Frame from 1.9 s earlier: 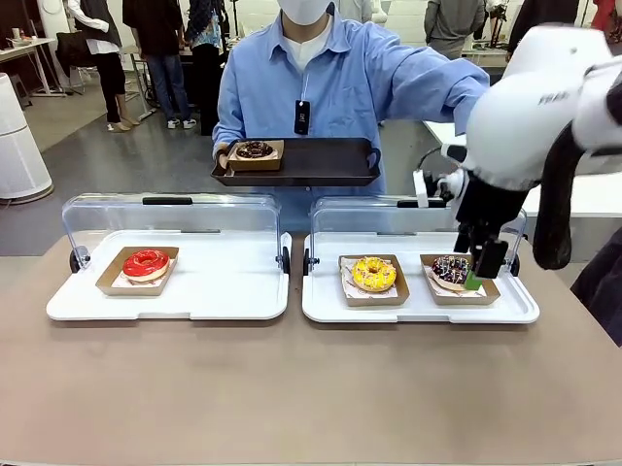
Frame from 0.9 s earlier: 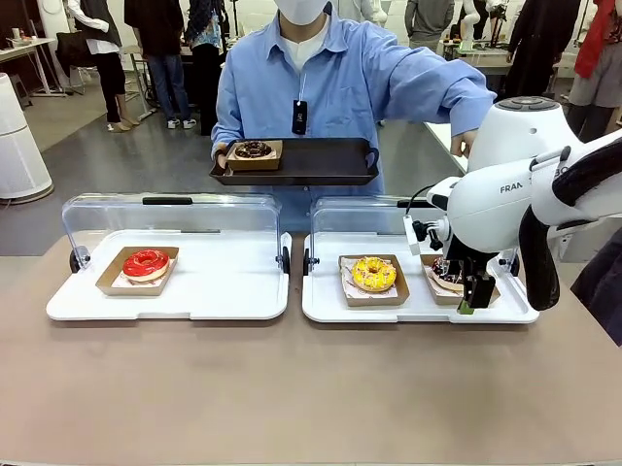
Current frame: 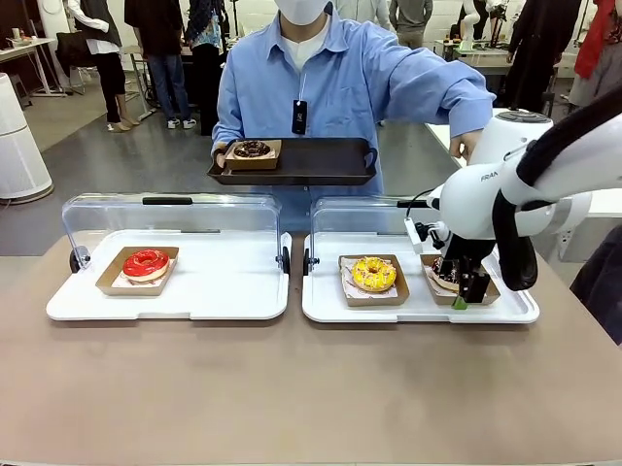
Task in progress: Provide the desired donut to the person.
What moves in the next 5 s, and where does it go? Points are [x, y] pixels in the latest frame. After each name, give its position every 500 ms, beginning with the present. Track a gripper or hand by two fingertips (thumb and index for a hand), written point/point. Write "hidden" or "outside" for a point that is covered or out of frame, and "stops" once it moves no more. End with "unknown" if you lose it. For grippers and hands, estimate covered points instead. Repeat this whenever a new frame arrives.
sprinkled chocolate donut in paper box: [459, 279] [459, 279] [459, 279] [459, 279] [459, 279] [460, 282] [460, 283] [466, 276] [520, 258] [559, 201] [547, 177]
hand on the right: [456, 156]/[467, 186] [455, 157]/[467, 186] [455, 157]/[466, 186] [454, 157]/[466, 186] [455, 156]/[466, 186] [454, 157]/[466, 186] [454, 156]/[466, 186] [448, 147]/[459, 172] [413, 148]/[418, 160] [374, 143]/[375, 167] [368, 147]/[373, 166]
robot's right gripper: [446, 277]/[459, 310] [438, 279]/[451, 310] [440, 284]/[453, 314] [440, 287]/[453, 315] [442, 300]/[448, 313] [444, 306]/[446, 312] [444, 307]/[444, 308] [448, 296]/[449, 297] [501, 278]/[501, 278] [538, 216]/[538, 216] [524, 195]/[525, 196]

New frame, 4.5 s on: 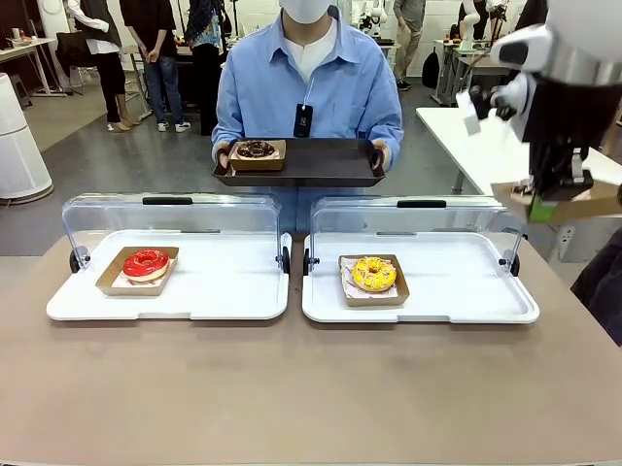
sprinkled chocolate donut in paper box: [559, 201] [547, 177] [555, 181] [555, 181] [555, 181] [550, 172] [466, 99] [368, 119] [348, 138] [347, 140] [338, 155]
dark chocolate donut in paper box: [258, 154] [257, 151] [254, 145] [246, 155] [246, 171] [245, 172] [245, 171] [247, 170] stops
black serving tray: [298, 162] [298, 159] [296, 154] [296, 166] [297, 182] [297, 183] [297, 182] [299, 180] stops
hand on the left: [227, 146]/[226, 166] [227, 141]/[225, 161] [224, 135]/[221, 156] [212, 143]/[208, 169] [208, 158]/[204, 186] [206, 160]/[203, 188] [206, 159]/[203, 187] [209, 156]/[205, 185] stops
hand on the right: [374, 143]/[375, 167] [368, 147]/[373, 166] [370, 141]/[376, 160] [380, 148]/[387, 173] [385, 161]/[394, 188] [387, 161]/[395, 190] [386, 160]/[395, 189] [390, 158]/[397, 186] [396, 156]/[397, 184] stops
robot's right gripper: [538, 216]/[538, 216] [524, 195]/[525, 196] [533, 197]/[534, 198] [533, 197]/[534, 198] [533, 197]/[534, 198] [529, 190]/[529, 191] [435, 115]/[435, 116] [338, 132]/[338, 133] [322, 149]/[322, 149] [321, 147]/[321, 147] [312, 168]/[312, 168]

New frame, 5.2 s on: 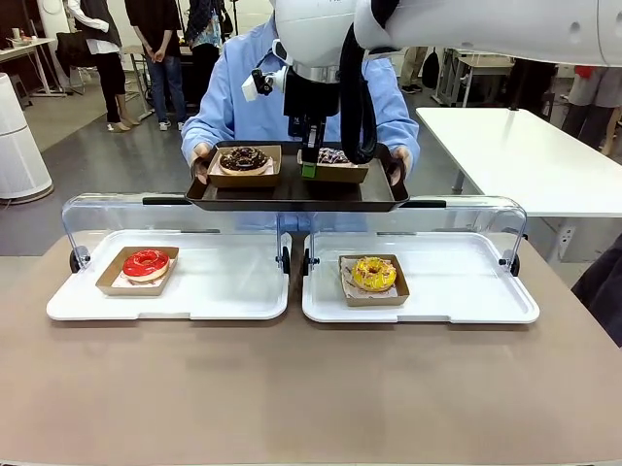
sprinkled chocolate donut in paper box: [333, 165] [329, 171] [326, 172] [323, 171] [327, 163] [345, 149] [388, 137] [416, 130] [415, 127] [421, 129] [462, 133]
dark chocolate donut in paper box: [245, 166] [244, 168] [240, 169] [238, 168] [244, 160] [268, 147] [320, 142] [372, 143] [404, 145] [426, 149] [469, 152]
black serving tray: [297, 176] [296, 178] [293, 179] [291, 178] [295, 169] [319, 155] [364, 146] [400, 142] [412, 140] [425, 140] [464, 144]
hand on the left: [207, 152]/[204, 182] [205, 154]/[203, 183] [201, 156]/[199, 186] [200, 155]/[198, 185] [207, 146]/[205, 175] [229, 135]/[228, 164] [284, 135]/[294, 160] [348, 142]/[361, 163] [398, 148]/[406, 166] [427, 156]/[433, 167] [475, 164]/[479, 171]
hand on the right: [393, 154]/[394, 183] [391, 155]/[392, 183] [386, 156]/[388, 185] [384, 156]/[385, 184] [387, 149]/[386, 175] [395, 136]/[399, 159] [417, 122]/[429, 142] [413, 116]/[425, 129] [407, 110]/[414, 119] [406, 113]/[414, 120] [447, 117]/[454, 124]
robot's right gripper: [308, 176]/[308, 176] [308, 172]/[306, 180] [310, 161]/[306, 182] [313, 156]/[310, 181] [382, 137]/[388, 164] [462, 182]/[474, 212] [471, 186]/[482, 215] [471, 186]/[482, 215] [471, 186]/[482, 215] [471, 186]/[482, 215] [471, 178]/[482, 206]

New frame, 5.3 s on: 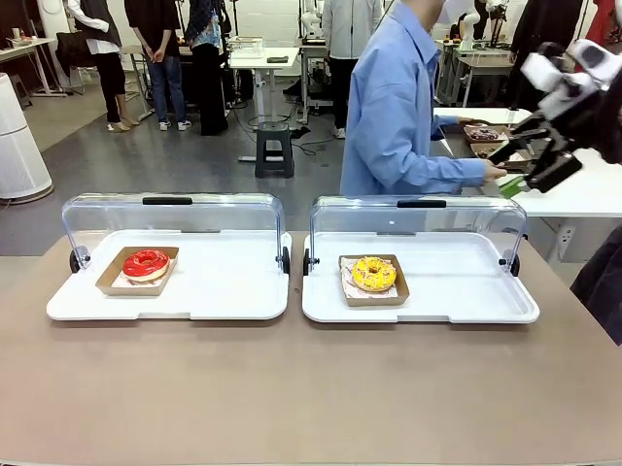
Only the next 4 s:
sprinkled chocolate donut in paper box: [486, 135] [507, 146] [516, 154] stops
dark chocolate donut in paper box: [496, 153] [523, 164] [533, 172] stops
black serving tray: [488, 146] [518, 158] [529, 167] stops
hand on the left: [504, 169]/[506, 174] [534, 174]/[538, 183] [547, 184]/[554, 196] [549, 186]/[560, 199] stops
hand on the right: [471, 119]/[477, 126] [486, 133]/[490, 140] [495, 141]/[497, 147] stops
robot's right gripper: [494, 163]/[503, 194] [574, 195]/[589, 226] [595, 223]/[617, 252] [593, 218]/[616, 250] [592, 210]/[613, 242] stops

